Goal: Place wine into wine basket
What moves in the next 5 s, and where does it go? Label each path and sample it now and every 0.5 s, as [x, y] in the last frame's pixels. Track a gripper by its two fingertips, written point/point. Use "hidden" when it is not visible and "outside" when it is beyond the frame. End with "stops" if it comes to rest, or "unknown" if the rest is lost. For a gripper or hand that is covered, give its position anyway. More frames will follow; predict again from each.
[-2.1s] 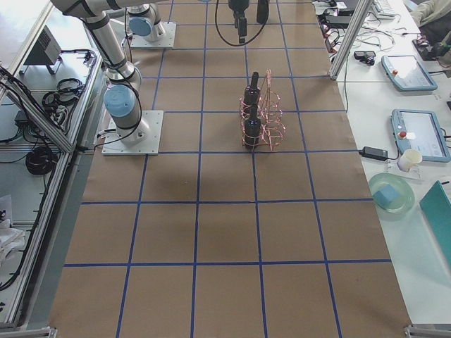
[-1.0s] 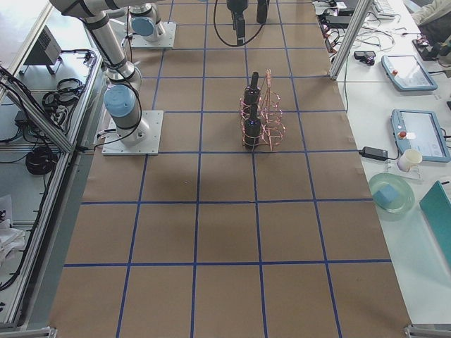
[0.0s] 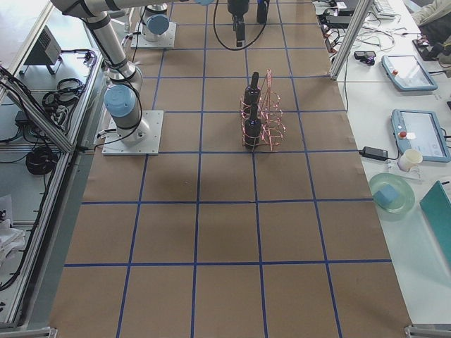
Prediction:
dark wine bottle: [262, 6] [262, 6] [262, 6] [262, 6] [262, 6] [262, 6] [261, 7] [253, 9] [245, 12] [237, 14] [236, 26]
robot's left gripper: outside outside outside outside outside outside outside outside outside outside [237, 7]/[239, 10]

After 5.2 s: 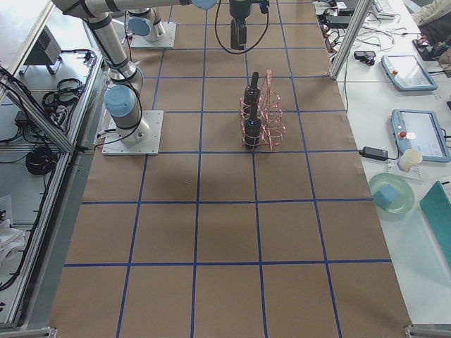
dark wine bottle: [236, 30] [232, 38] [228, 46] [225, 52] stops
robot's left gripper: [237, 12]/[239, 15] [229, 31]/[231, 34] [224, 36]/[225, 39] [226, 35]/[227, 39] [227, 36]/[228, 40] [227, 31]/[229, 39] [227, 10]/[232, 20] outside outside outside outside
robot's right gripper: [238, 36]/[241, 51] [239, 36]/[241, 51] [238, 36]/[241, 51] [238, 36]/[241, 51] [238, 36]/[241, 51] [238, 36]/[241, 51] [238, 36]/[240, 51] [236, 30]/[237, 45] [230, 14]/[228, 28] [226, 9]/[224, 22] [232, 13]/[231, 25]

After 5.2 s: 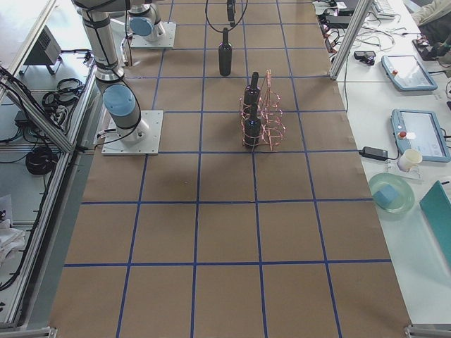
dark wine bottle: [225, 56] [225, 56] [225, 56] [225, 56] [225, 56] [225, 56] [226, 54] [228, 51] [230, 54] [233, 65] [236, 75]
robot's right gripper: [235, 16]/[234, 28] [238, 22]/[237, 35] [235, 31]/[234, 42] [230, 33]/[229, 44] [226, 33]/[226, 44] [225, 36]/[225, 43] [225, 38]/[225, 43] [225, 36]/[226, 40] [229, 30]/[230, 35] [230, 40]/[231, 45] [236, 56]/[237, 61]

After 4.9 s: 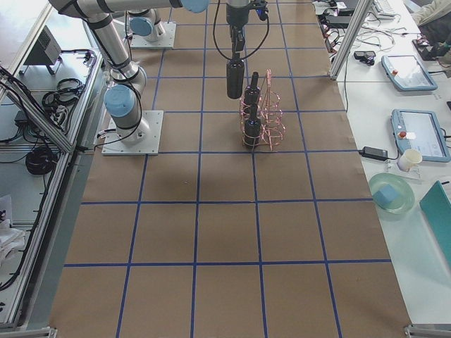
dark wine bottle: [235, 74] [242, 82] [250, 90] [255, 94] [256, 97] [256, 99] [256, 104] [256, 110] [256, 113] stops
robot's right gripper: [235, 54]/[236, 59] [242, 64]/[243, 69] [251, 71]/[253, 77] [255, 75]/[257, 80] [255, 77]/[257, 82] [256, 80]/[258, 85] [256, 86]/[257, 92] [256, 92]/[257, 98] [255, 96]/[257, 101] stops

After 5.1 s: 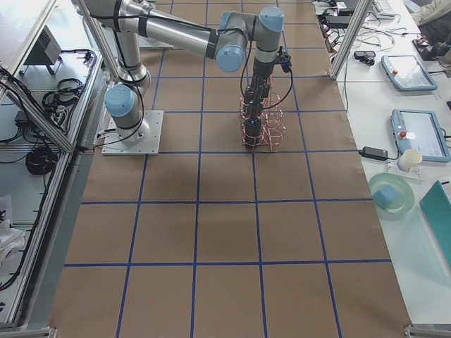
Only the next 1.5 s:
robot's right gripper: [255, 93]/[259, 104] [249, 68]/[254, 83] [234, 41]/[237, 55] [230, 32]/[232, 46]

